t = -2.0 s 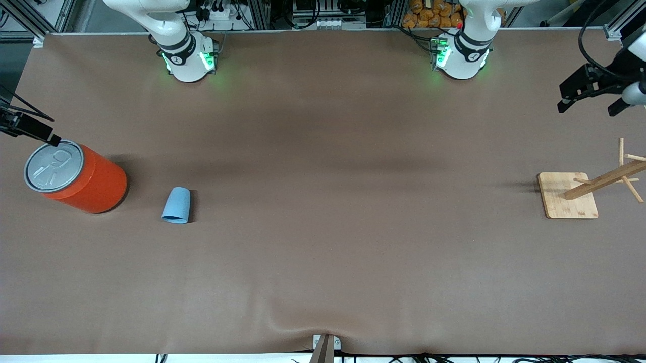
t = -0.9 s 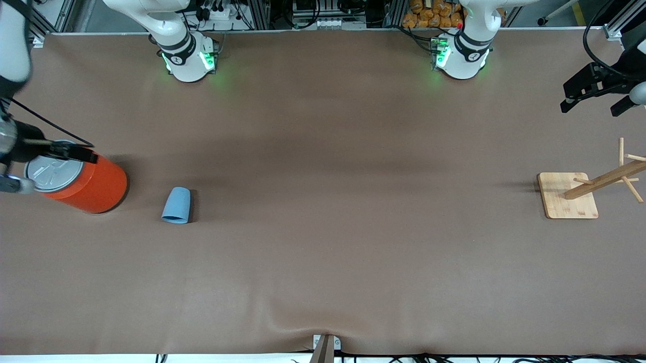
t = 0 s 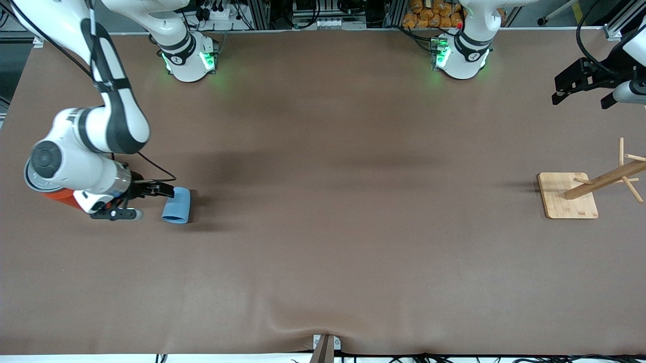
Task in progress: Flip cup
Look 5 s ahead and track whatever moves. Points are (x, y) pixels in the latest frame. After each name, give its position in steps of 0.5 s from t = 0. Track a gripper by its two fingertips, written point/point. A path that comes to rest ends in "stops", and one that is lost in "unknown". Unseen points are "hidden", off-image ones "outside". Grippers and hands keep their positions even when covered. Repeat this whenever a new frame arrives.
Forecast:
light blue cup: (177, 206) (177, 206) (180, 206) (230, 203) (280, 200) (307, 190) (329, 179) (342, 173) stops
robot's left gripper: (555, 101)/(600, 105) (556, 96)/(600, 99) (568, 91)/(613, 93) (567, 91)/(612, 92) (567, 90)/(612, 92) (547, 106)/(588, 109) (487, 156)/(511, 158) (456, 170)/(473, 171) (442, 174)/(452, 175) (428, 174)/(434, 175) (406, 171)/(411, 171)
robot's right gripper: (144, 195)/(171, 194) (155, 207)/(181, 204) (166, 208)/(187, 206) (192, 210)/(214, 203) (262, 206)/(281, 189) (321, 187)/(333, 167) (335, 183)/(340, 164) (344, 184)/(346, 165) (346, 185)/(348, 162) (346, 182)/(349, 160) (345, 159)/(348, 135)

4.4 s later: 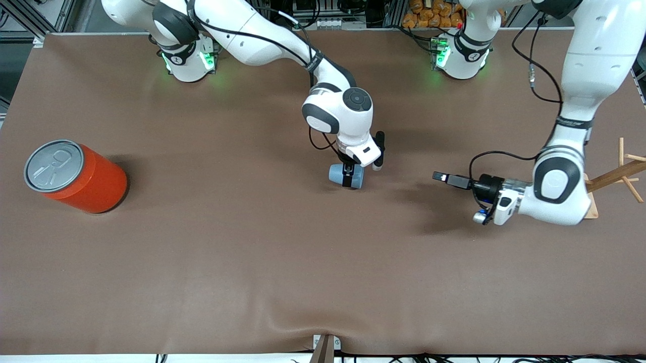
light blue cup: (346, 175) (346, 175) (346, 175) (346, 175) (346, 175) (346, 175) (346, 175) (356, 184) (413, 205) (500, 223) (504, 221)
robot's left gripper: (433, 175)/(439, 175) (410, 172)/(416, 171) (388, 175)/(395, 175) (371, 175)/(379, 174) (367, 176)/(374, 174) (356, 179)/(363, 176) (347, 178)/(351, 177) (359, 187)/(360, 186) (416, 209)/(417, 209) (495, 223)/(496, 223) (515, 230)/(516, 230)
robot's right gripper: (347, 185)/(349, 162) (348, 163)/(351, 139) (315, 168)/(325, 141) (188, 224)/(219, 199) (91, 226)/(134, 206) (51, 183)/(92, 187) (35, 159)/(69, 172) (35, 143)/(69, 156) (17, 138)/(52, 150) (17, 131)/(53, 143) (24, 131)/(60, 141)

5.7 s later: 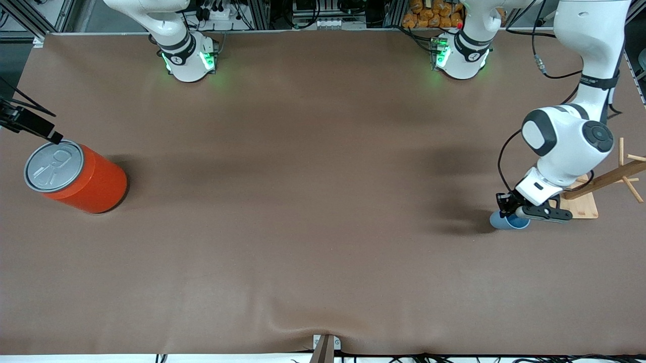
light blue cup: (510, 219) (504, 215) (499, 212) stops
robot's left gripper: (503, 216)/(504, 216) (496, 212)/(497, 213) (489, 209)/(498, 210) (485, 199)/(512, 206) (487, 192)/(518, 198) (479, 179)/(514, 183) (516, 145)/(559, 148) (528, 138)/(572, 136) (528, 141)/(573, 139) (524, 147)/(568, 146) (519, 153)/(562, 152)

